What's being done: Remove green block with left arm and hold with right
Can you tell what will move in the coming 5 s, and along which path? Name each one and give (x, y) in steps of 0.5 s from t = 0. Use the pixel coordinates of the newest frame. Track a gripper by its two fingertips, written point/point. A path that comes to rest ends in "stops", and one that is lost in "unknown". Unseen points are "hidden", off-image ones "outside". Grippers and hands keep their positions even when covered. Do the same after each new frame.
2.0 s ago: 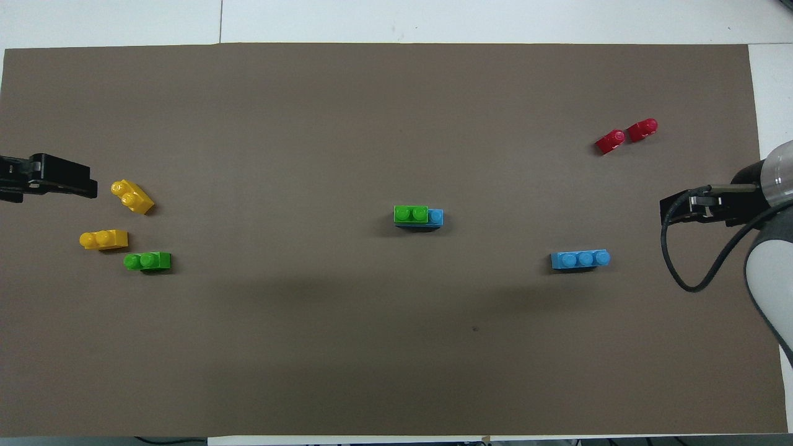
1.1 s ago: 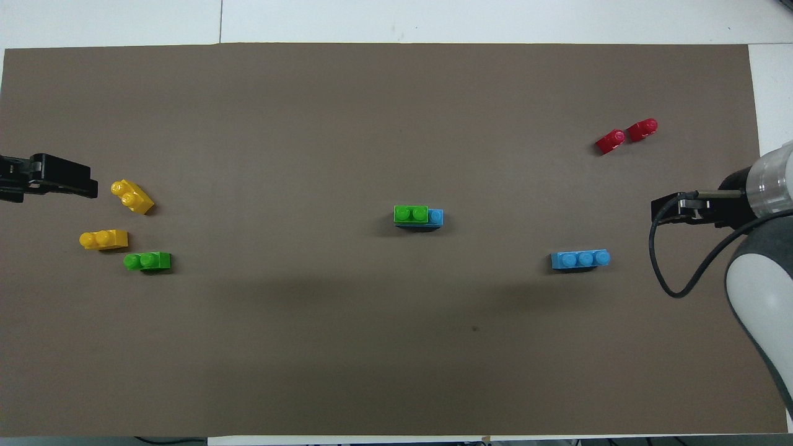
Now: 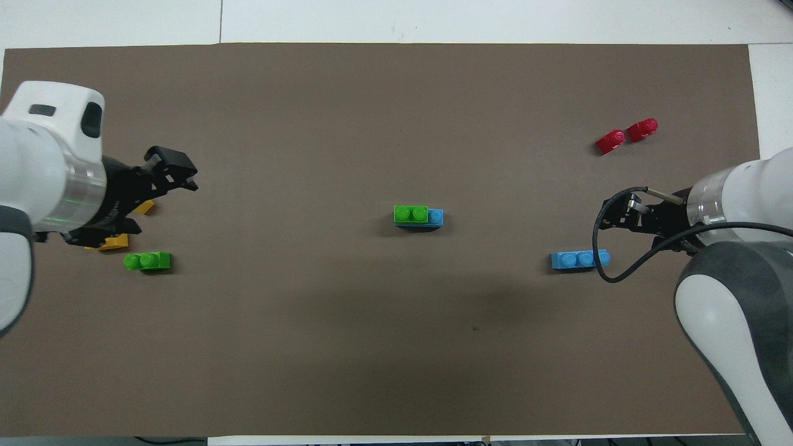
robot's left gripper: (208, 184)/(161, 230) (297, 208)/(286, 268) (354, 209)/(361, 262) (384, 196)/(393, 246) (391, 181)/(402, 227) (398, 184)/(408, 229) (397, 190)/(407, 234) stops
robot's right gripper: (650, 244)/(601, 224) (624, 255)/(583, 223) (557, 247)/(535, 202) (512, 239)/(498, 194) (505, 237)/(492, 194) (487, 233)/(482, 191) (480, 236)/(476, 195) (473, 241)/(467, 200) (467, 243)/(460, 203) (462, 245)/(455, 206) (463, 247)/(455, 207)

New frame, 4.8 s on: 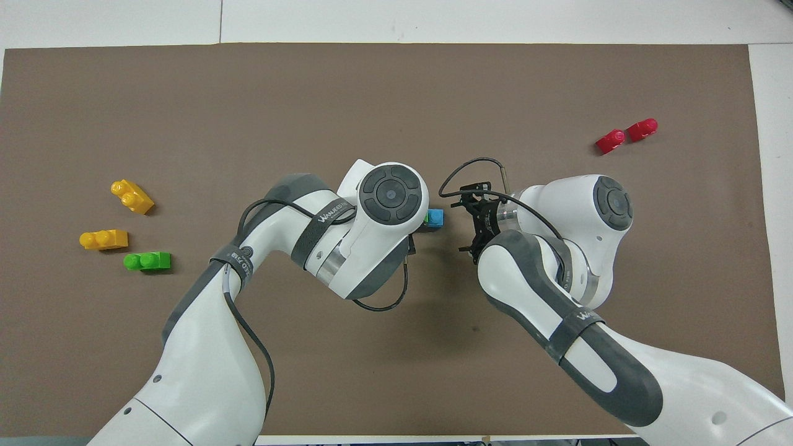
robot's left gripper: (395, 191)/(405, 235) (395, 190)/(406, 234) (395, 190)/(406, 233) (395, 189)/(406, 233) (395, 189)/(406, 232) (395, 189)/(406, 232) (395, 189)/(406, 232) (394, 188)/(405, 231) (394, 188)/(405, 231) (395, 191)/(406, 234) (399, 207)/(404, 230)
robot's right gripper: (463, 246)/(455, 207) (463, 246)/(455, 207) (463, 247)/(455, 206) (464, 248)/(456, 205) (464, 249)/(456, 206) (461, 246)/(453, 204) (451, 246)/(442, 204) (442, 247)/(433, 206) (431, 238)/(426, 219) (431, 235)/(427, 218) (432, 229)/(429, 212)

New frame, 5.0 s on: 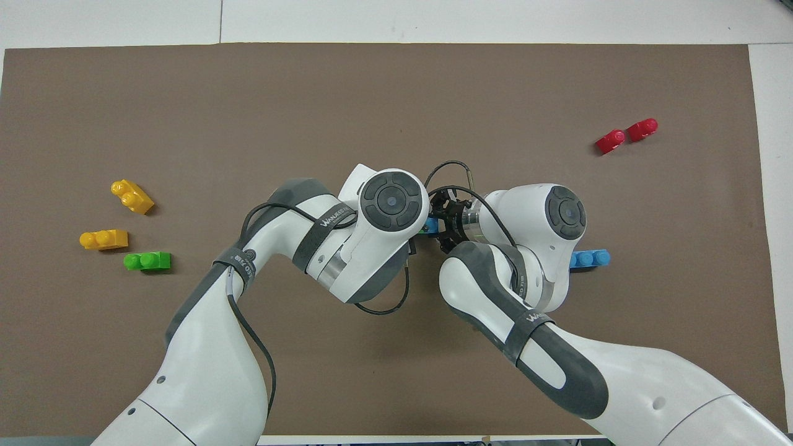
green block: hidden hidden hidden hidden (296, 186) (224, 197) (209, 198) (197, 197) stops
long blue block: (415, 225) (416, 221) (411, 220) (411, 224) (419, 227) (444, 229) (454, 230) (466, 228) (490, 218) (536, 196) (565, 187)
robot's left gripper: (400, 210)/(404, 229) (399, 211)/(403, 228) (378, 191)/(383, 209) (346, 180)/(351, 199) (275, 173)/(273, 191) (221, 184)/(212, 199) (201, 184)/(191, 198) (199, 184)/(189, 197) (201, 177)/(179, 203) (178, 157)/(146, 192) (140, 159)/(88, 185)
robot's right gripper: (432, 228)/(429, 211) (431, 227)/(427, 210) (427, 229)/(423, 214) (427, 230)/(423, 214) (434, 232)/(429, 216) (462, 228)/(456, 214) (473, 227)/(465, 213) (479, 227)/(470, 213) (512, 211)/(502, 197) (551, 188)/(542, 173) (588, 186)/(583, 170)

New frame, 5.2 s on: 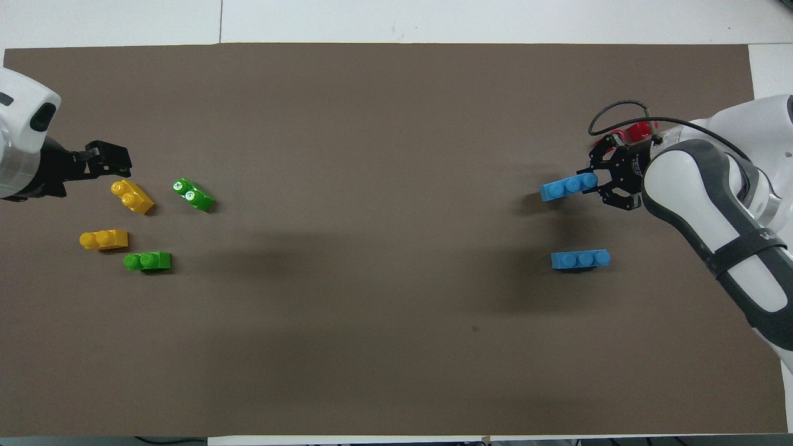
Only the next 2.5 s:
robot's left gripper: (125, 168)/(65, 188) (92, 186)/(22, 201) (80, 189)/(6, 198) (87, 189)/(15, 196) (91, 189)/(20, 196) (93, 196)/(23, 204)
robot's right gripper: (584, 190)/(580, 173) (588, 191)/(584, 176) (587, 193)/(583, 177) (594, 195)/(581, 157) (648, 166)/(621, 128) (765, 179)/(700, 169)

